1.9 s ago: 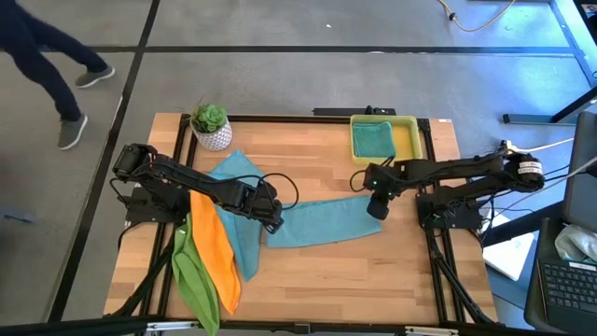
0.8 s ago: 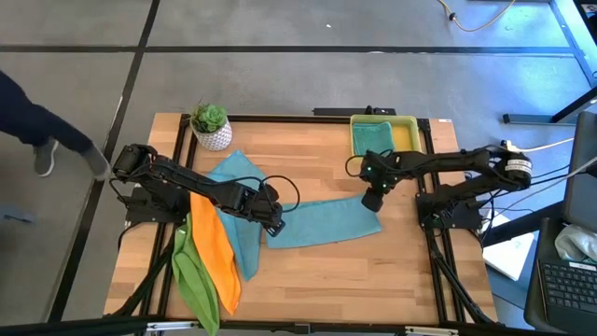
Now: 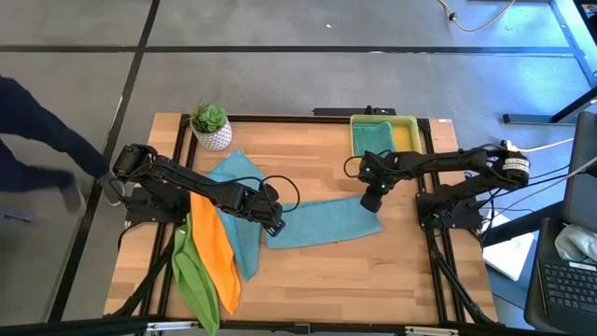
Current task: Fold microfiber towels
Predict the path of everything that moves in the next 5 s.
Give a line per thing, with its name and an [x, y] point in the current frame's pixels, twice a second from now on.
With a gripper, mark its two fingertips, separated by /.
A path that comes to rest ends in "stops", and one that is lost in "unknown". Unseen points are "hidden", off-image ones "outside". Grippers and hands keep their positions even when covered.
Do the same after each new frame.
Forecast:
robot's left gripper: [271, 213]/[271, 213] [271, 212]/[271, 212] [272, 200]/[272, 200] [274, 199]/[274, 200] [268, 195]/[271, 198] [278, 222]/[279, 225] [277, 235]/[275, 244] [275, 230]/[273, 239] [273, 235]/[271, 239] [269, 240]/[269, 240] [263, 248]/[263, 248]
robot's right gripper: [367, 197]/[367, 197] [379, 197]/[379, 197] [381, 193]/[381, 193] [380, 195]/[382, 193] [378, 199]/[381, 195] [355, 211]/[358, 208] [337, 218]/[337, 214] [336, 227]/[338, 222] [331, 248]/[333, 243] [301, 259]/[303, 253] [287, 263]/[288, 256]

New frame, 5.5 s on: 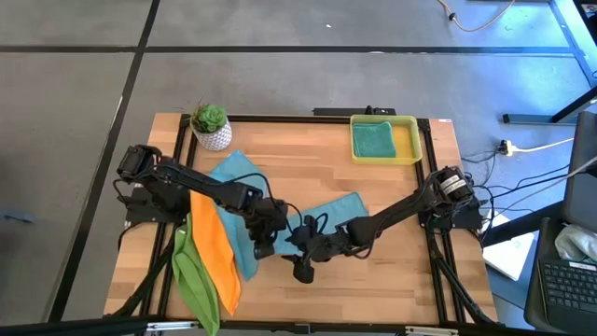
light blue microfiber towel: [320, 223] [323, 222] [320, 225] [319, 226] [318, 226] [320, 226] [328, 223] [335, 222] stops
robot's left gripper: [270, 253]/[270, 253] [274, 249]/[274, 249] [273, 254]/[273, 254] [275, 253]/[275, 253] [269, 250]/[269, 252] [260, 218]/[260, 220] [267, 222]/[266, 225] [284, 223]/[282, 231] [311, 224]/[307, 235] [318, 230]/[314, 240] [320, 225]/[317, 235]
robot's right gripper: [282, 258]/[285, 242] [279, 257]/[281, 243] [276, 258]/[278, 245] [277, 256]/[278, 249] [282, 257]/[282, 256] [293, 248]/[293, 248] [313, 240]/[313, 240] [327, 232]/[327, 232] stops

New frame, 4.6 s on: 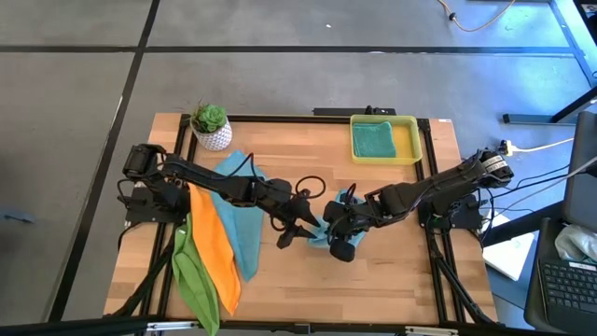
robot's left gripper: [319, 227]/[316, 237] [319, 228]/[316, 238] [318, 219]/[316, 229] [319, 226]/[316, 237] [318, 220]/[317, 227] [319, 225]/[318, 228] [322, 224]/[319, 232] [324, 226]/[322, 234] [327, 228]/[327, 228] [330, 215]/[330, 215] [345, 213]/[345, 213]
robot's right gripper: [326, 234]/[326, 233] [323, 233]/[323, 233] [324, 237]/[324, 236] [321, 238]/[322, 237] [324, 240]/[324, 239] [326, 245]/[326, 244] [326, 247]/[326, 246] [327, 255]/[327, 254] [338, 244]/[338, 243] [356, 223]/[356, 222] [358, 218]/[358, 217]

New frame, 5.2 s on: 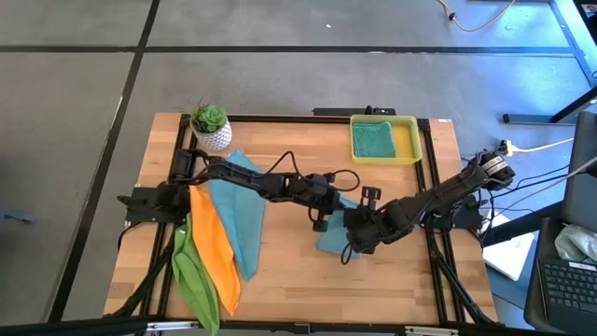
light blue microfiber towel: [344, 227] [344, 226] [346, 225] [347, 225] [347, 225] [347, 225] [345, 222] [340, 216] [335, 210] [345, 169] [363, 139]
robot's left gripper: [344, 208]/[344, 209] [340, 199]/[340, 199] [339, 198]/[339, 201] [327, 202]/[327, 206] [303, 201]/[303, 203] [277, 211]/[277, 214] [276, 211]/[277, 213] [277, 207]/[277, 210] stops
robot's right gripper: [354, 216]/[354, 215] [355, 209]/[355, 209] [373, 212]/[375, 207] [373, 228]/[378, 222] [361, 231]/[375, 232] [360, 222]/[371, 226] [354, 217]/[365, 220] [357, 214]/[359, 214] [343, 204]/[344, 204] [343, 157]/[343, 157] [365, 127]/[366, 127]

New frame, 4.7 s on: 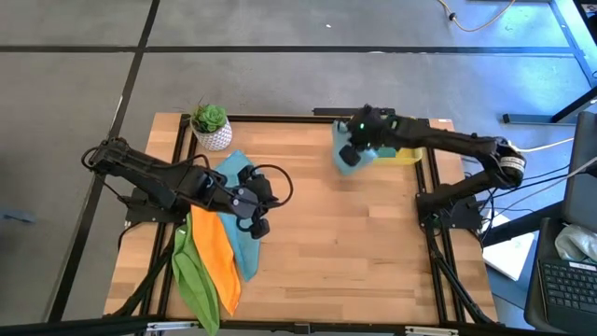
light blue microfiber towel: [354, 147] [368, 134] [373, 138] [377, 139] [377, 139] [376, 140] [376, 140] [375, 140] stops
robot's left gripper: [277, 201]/[278, 204] [277, 203]/[278, 205] [277, 200]/[278, 203] [278, 194]/[279, 196] [280, 184]/[281, 186] [282, 185]/[284, 187] [281, 188]/[282, 190] [282, 188]/[284, 190] [264, 184]/[266, 186] [252, 197]/[254, 198] [255, 205]/[257, 207]
robot's right gripper: [349, 140]/[349, 140] [375, 123]/[376, 123] [380, 135]/[381, 135] [385, 134]/[388, 132] [380, 135]/[389, 131] [370, 125]/[378, 121] [374, 149]/[381, 147] [369, 158]/[373, 156] [371, 149]/[374, 147] [362, 135]/[364, 134] [368, 171]/[370, 170]

